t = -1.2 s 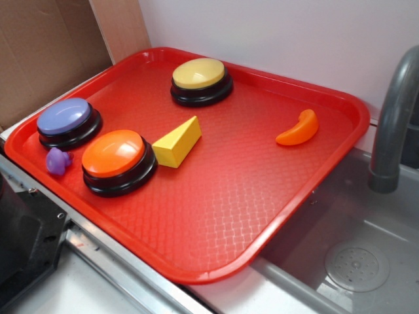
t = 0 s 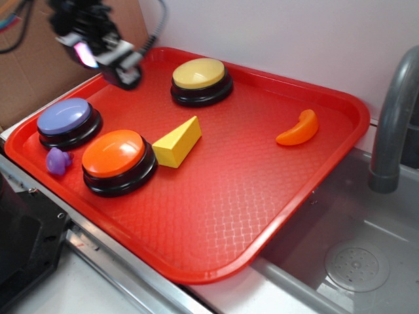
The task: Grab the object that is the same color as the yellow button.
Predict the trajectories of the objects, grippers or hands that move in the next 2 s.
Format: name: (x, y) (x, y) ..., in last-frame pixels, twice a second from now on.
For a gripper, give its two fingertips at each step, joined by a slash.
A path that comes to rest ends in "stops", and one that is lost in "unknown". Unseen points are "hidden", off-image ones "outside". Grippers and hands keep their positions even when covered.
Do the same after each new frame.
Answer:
yellow wedge block: (177, 143) (177, 143) (177, 143) (174, 139) (168, 130)
robot's right gripper: (105, 71)/(135, 86) (154, 108)/(184, 124) (165, 138)/(195, 157) (173, 148)/(193, 159) (151, 103)/(168, 114)

